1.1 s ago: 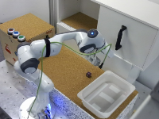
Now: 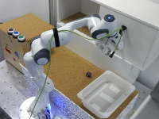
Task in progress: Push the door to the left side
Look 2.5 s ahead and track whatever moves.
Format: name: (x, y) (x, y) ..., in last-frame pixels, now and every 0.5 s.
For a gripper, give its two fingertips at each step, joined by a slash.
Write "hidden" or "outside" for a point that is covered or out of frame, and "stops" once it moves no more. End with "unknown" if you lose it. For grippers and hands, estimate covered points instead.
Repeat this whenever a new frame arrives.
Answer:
gripper: (116, 48)/(108, 43) (121, 47)/(112, 42) (122, 45)/(113, 41) (122, 43)/(113, 39) (123, 43)/(114, 39) (121, 43)/(115, 40)

